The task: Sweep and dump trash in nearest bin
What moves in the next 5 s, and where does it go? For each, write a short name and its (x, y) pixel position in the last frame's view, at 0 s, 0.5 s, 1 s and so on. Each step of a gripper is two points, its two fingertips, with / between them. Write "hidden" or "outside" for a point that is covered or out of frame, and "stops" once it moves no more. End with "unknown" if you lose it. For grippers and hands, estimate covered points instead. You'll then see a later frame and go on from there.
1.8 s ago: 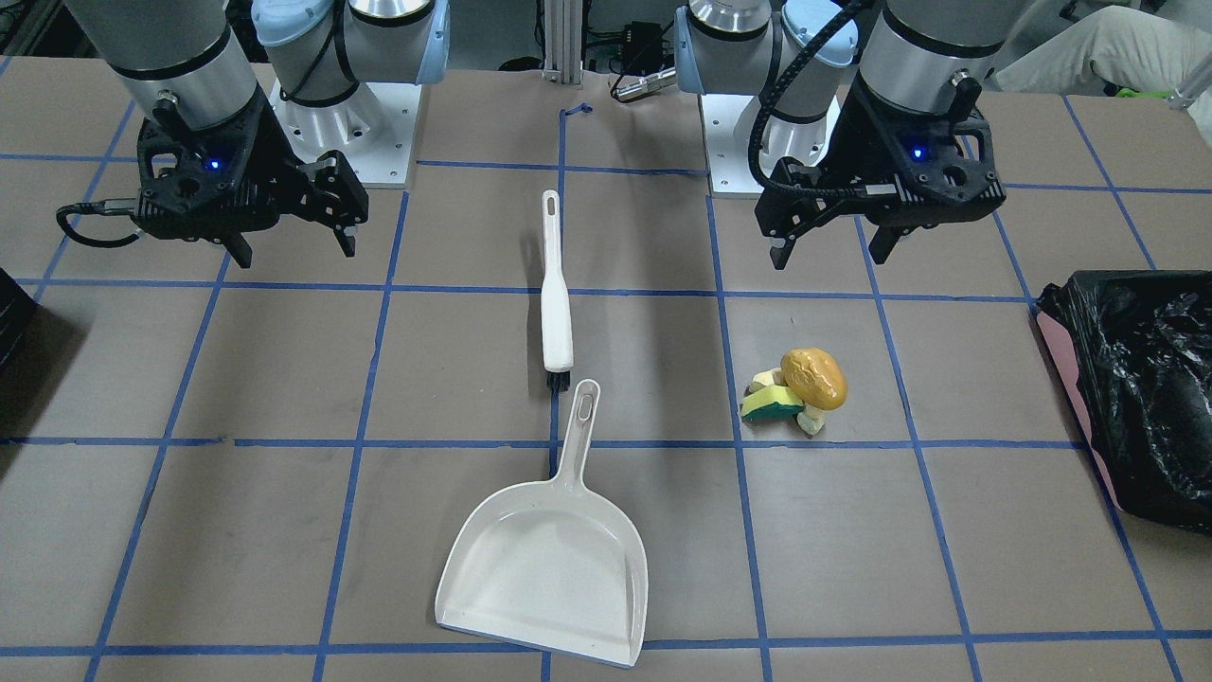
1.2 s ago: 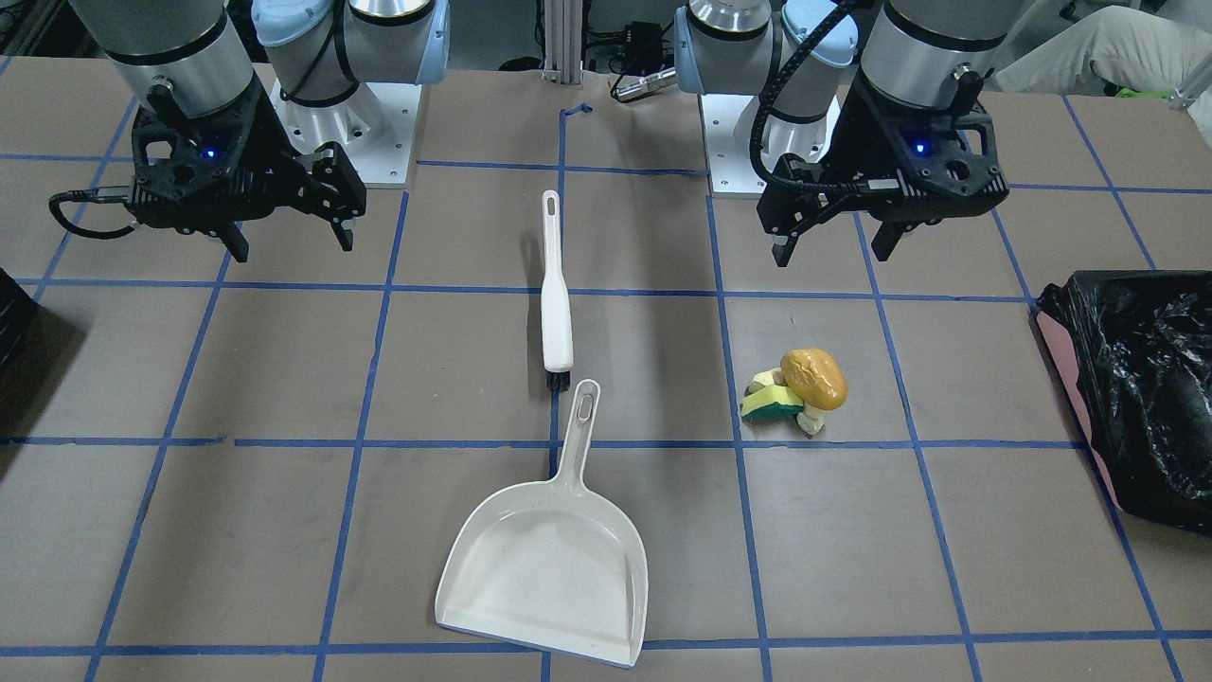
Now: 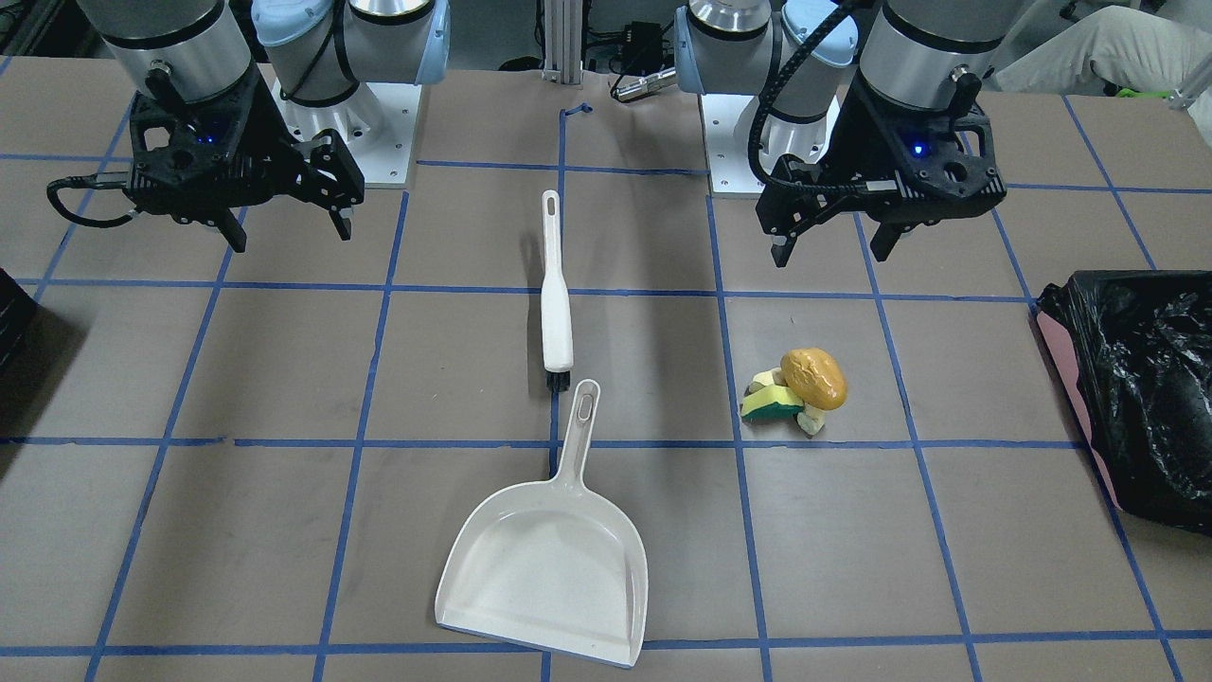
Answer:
robot's left gripper: (868, 258)/(779, 264) (857, 286)/(770, 292) (840, 376)/(758, 383) (809, 478)/(728, 484) (715, 522)/(634, 527) (638, 483)/(562, 481) (616, 453)/(544, 448) (616, 424)/(547, 419) (604, 413)/(560, 410) (593, 415)/(570, 413) (588, 415)/(581, 414)
robot's right gripper: (343, 235)/(246, 245) (344, 235)/(246, 244) (363, 230)/(271, 238) (424, 218)/(341, 224) (498, 226)/(422, 230) (542, 243)/(475, 245) (573, 259)/(509, 259) (580, 254)/(518, 254) (570, 251)/(510, 249) (576, 244)/(517, 242) (579, 240)/(523, 239)

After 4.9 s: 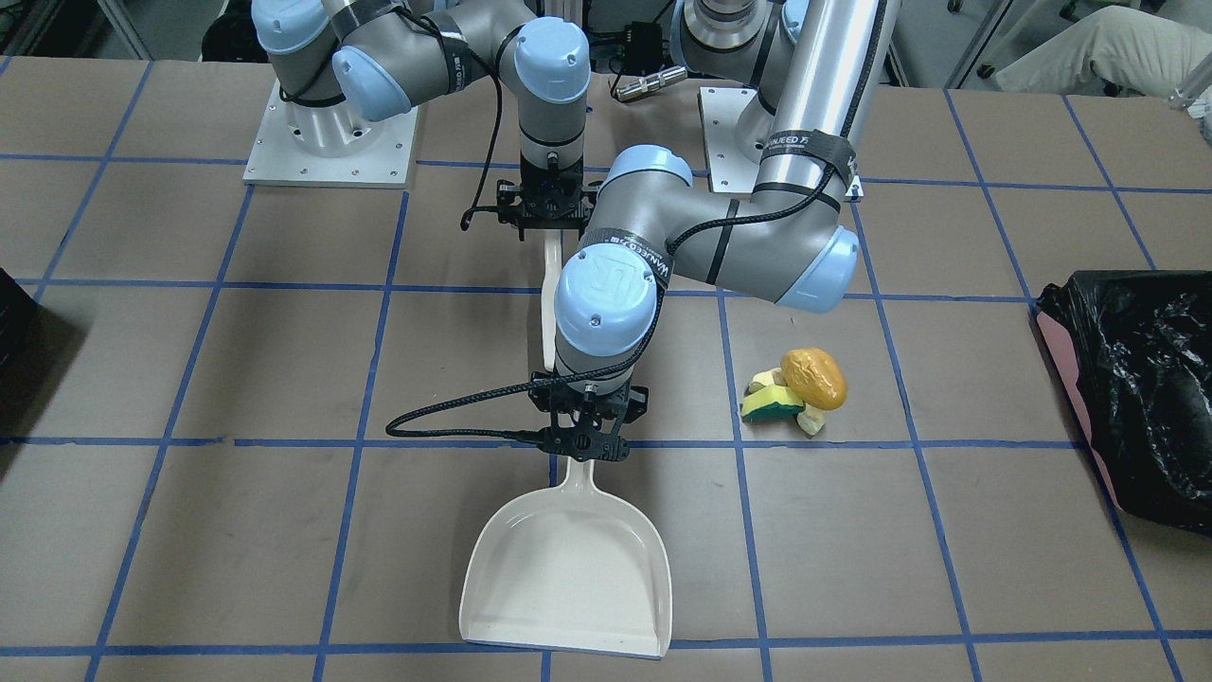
white hand brush: (555, 296) (554, 296) (554, 295) (557, 293) (559, 291) (558, 291) (569, 299) (593, 312) (626, 334) (679, 373) (718, 390)
white dustpan: (568, 549) (568, 551) (568, 552) (566, 555) (565, 558) (593, 551) (689, 501) (828, 417) (929, 365) (955, 375) (965, 382)
robot's left gripper: (586, 415)/(580, 414) (598, 417)/(574, 414) (613, 418)/(559, 412) (599, 416)/(574, 413) (600, 417)/(575, 413) (645, 417)/(619, 409) (765, 392)/(741, 377) (944, 323)/(922, 302) (1083, 288)/(1068, 264) (1114, 326)/(1100, 304) (1094, 358)/(1084, 337)
robot's right gripper: (578, 240)/(522, 239) (567, 242)/(539, 241) (563, 243)/(546, 241) (564, 244)/(547, 242) (571, 245)/(553, 244) (576, 243)/(558, 241) (582, 237)/(564, 235) (598, 246)/(579, 244) (628, 274)/(609, 274) (676, 311)/(656, 312) (715, 328)/(696, 330)

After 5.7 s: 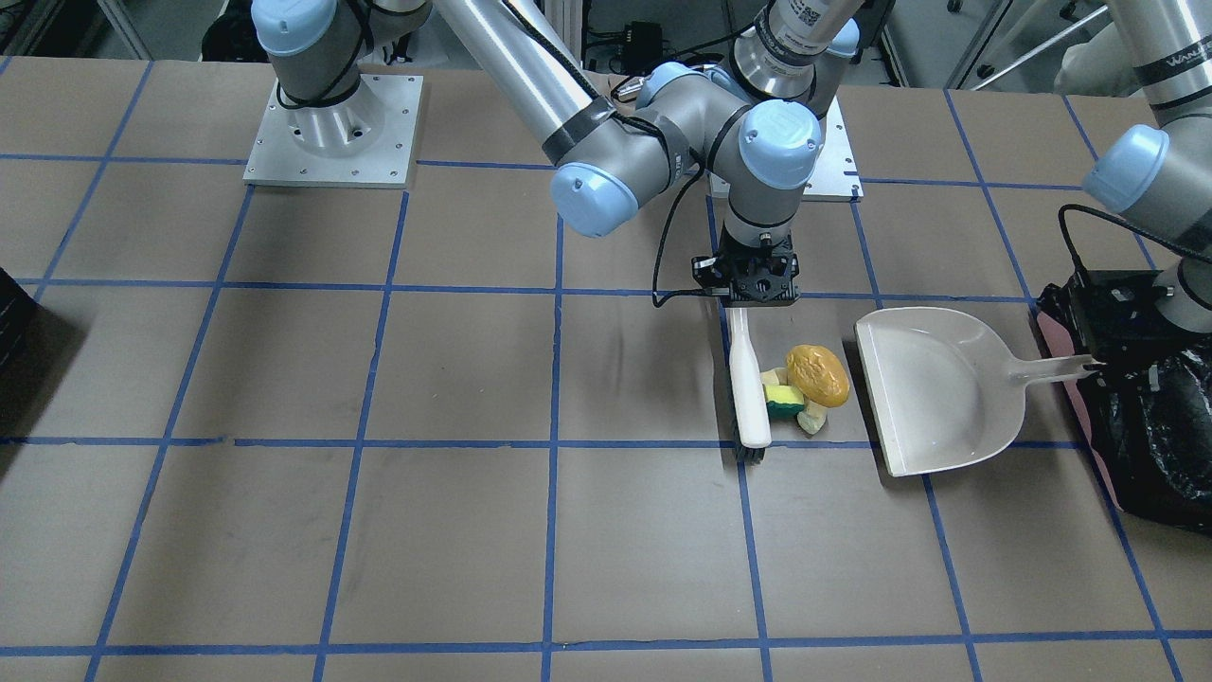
white hand brush: (746, 368) (785, 358) (811, 349) (834, 342) (849, 337) (852, 334) (856, 331) (819, 336) (729, 351) (668, 336) (615, 313)
white dustpan: (951, 388) (936, 400) (940, 404) (944, 407) (945, 407) (945, 406) (945, 406) (945, 405) (945, 404) (999, 374) (1068, 338)
orange-brown potato: (818, 375) (854, 368) (874, 370) (893, 371) (909, 369) (922, 369) (934, 368) (941, 367) (940, 364) (990, 331) (1055, 290)
yellow-green sponge: (782, 400) (815, 389) (840, 384) (863, 380) (881, 378) (886, 384) (891, 391) (893, 394) (891, 392) (949, 363) (1024, 325)
pale curved food scrap: (799, 402) (829, 399) (849, 397) (869, 395) (888, 393) (897, 397) (906, 401) (911, 404) (913, 404) (970, 376) (1043, 341)
robot's left gripper: (1083, 382)/(1075, 360) (1063, 399)/(1055, 376) (1071, 408)/(1064, 386) (1075, 409)/(1068, 387) (1076, 412)/(1070, 390) (1075, 413)/(1069, 391) (1076, 413)/(1070, 391) (1076, 413)/(1070, 391) (1076, 410)/(1068, 388) (1103, 381)/(1094, 358) (1167, 335)/(1154, 312)
robot's right gripper: (742, 307)/(724, 307) (785, 299)/(767, 298) (821, 286)/(804, 286) (827, 283)/(809, 283) (850, 276)/(832, 277) (867, 280)/(849, 281) (869, 267)/(850, 268) (840, 269)/(820, 269) (748, 276)/(727, 276) (633, 252)/(613, 252) (592, 231)/(574, 230)

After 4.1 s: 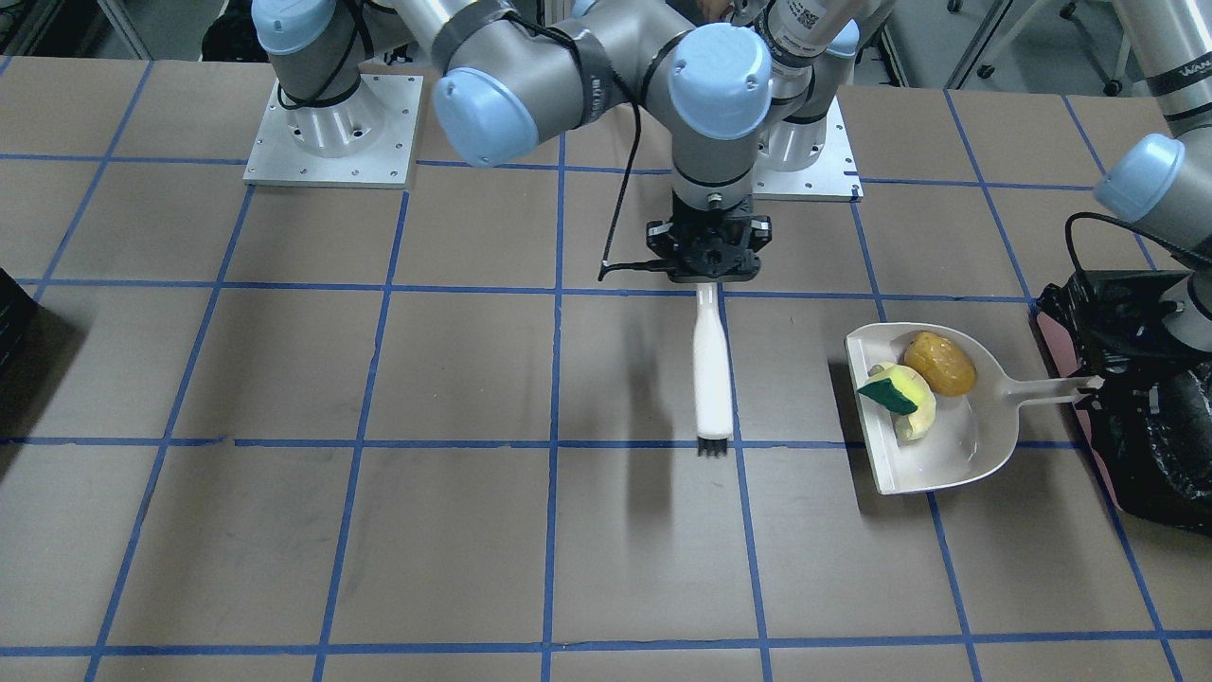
white hand brush: (710, 354) (657, 331) (604, 309) (562, 291) (557, 290) (559, 290) stops
white dustpan: (945, 404) (1014, 367) (1082, 330) (1149, 297) (1201, 277) (1203, 281) (1204, 284) hidden hidden hidden (1204, 308)
orange-brown potato: (939, 364) (1004, 323) (1068, 282) (1136, 248) (1199, 237) hidden hidden (1201, 313) (1189, 337) (1176, 364) (1165, 386)
yellow-green sponge: (890, 392) (965, 355) (1040, 317) (1115, 288) (1178, 280) hidden hidden (1204, 400) (1200, 418) (1194, 438) (1189, 455)
pale curved food scrap: (913, 404) (985, 369) (1058, 334) (1131, 306) (1191, 296) hidden hidden (1195, 371) (1177, 376) (1156, 382) (1138, 386)
robot's left gripper: (1076, 406)/(1068, 384) (1115, 374)/(1105, 350) (1186, 320)/(1172, 298) outside outside outside outside outside outside outside outside
robot's right gripper: (720, 275)/(700, 275) (617, 243)/(598, 243) (590, 232)/(571, 231) (572, 229)/(554, 229) (568, 226)/(550, 225) (573, 227)/(556, 226) (572, 230)/(556, 229) (574, 231)/(557, 230) (578, 231)/(555, 230) (593, 232)/(546, 230) (615, 228)/(551, 229)

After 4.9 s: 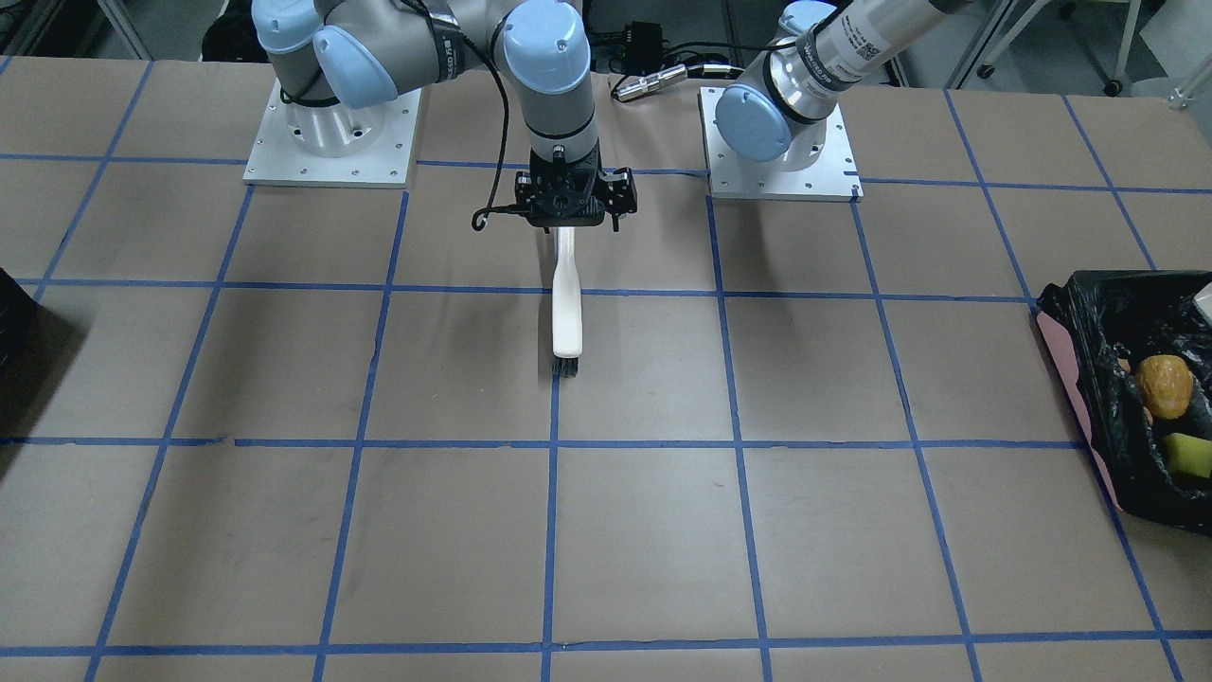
white dustpan: (1208, 299) (1177, 358) (1146, 417) (1026, 473) (851, 516) (673, 551) (634, 554) (594, 557) (565, 558) (555, 555) (550, 551)
robot's left gripper: outside outside outside (1114, 317)/(1083, 303) (898, 370)/(869, 361) (723, 403)/(696, 395) (634, 423)/(609, 416) (613, 425)/(587, 420) (602, 419)/(577, 415) (589, 416)/(564, 412) (583, 414)/(558, 411)
robot's right gripper: (613, 230)/(550, 231) (588, 230)/(516, 231) (477, 245)/(392, 246) (391, 248)/(300, 246) (369, 237)/(276, 237) (334, 236)/(241, 233) (298, 241)/(206, 236) (351, 237)/(262, 230) (365, 251)/(278, 244) stops

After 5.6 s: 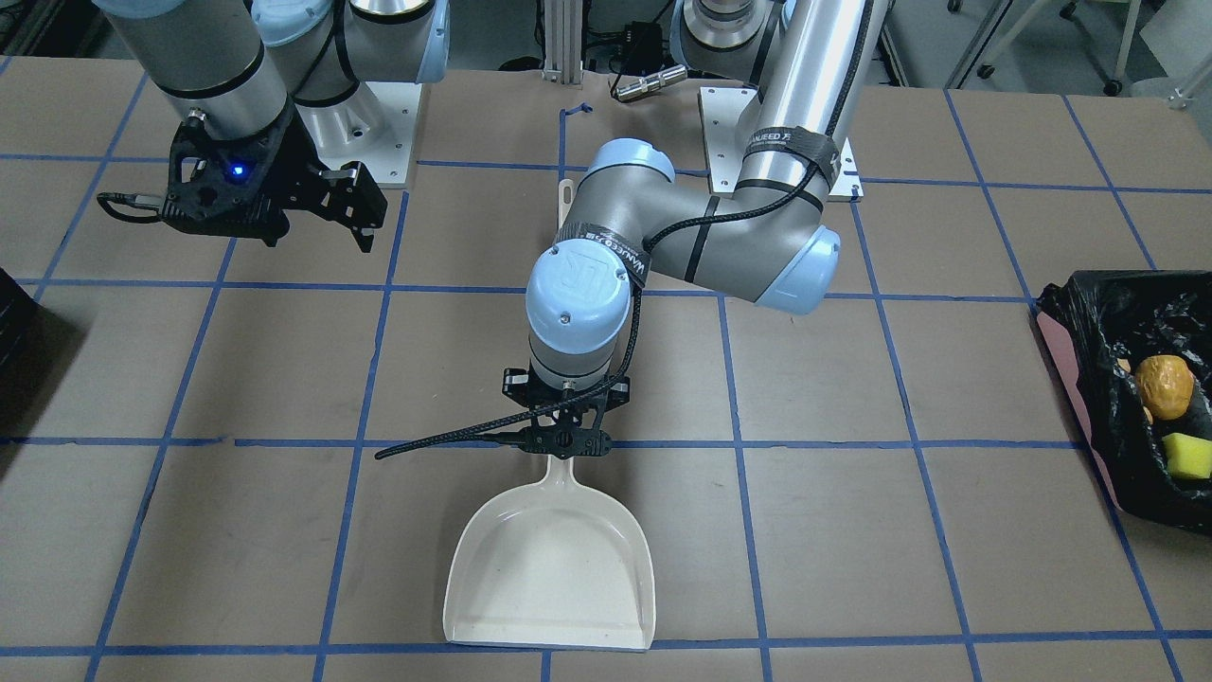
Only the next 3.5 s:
robot's left gripper: (576, 409)/(551, 408) (577, 408)/(548, 406) (605, 400)/(531, 394) (693, 340)/(610, 341) (737, 215)/(654, 219) (781, 191)/(698, 193) (843, 228)/(755, 229) (846, 235)/(757, 235)

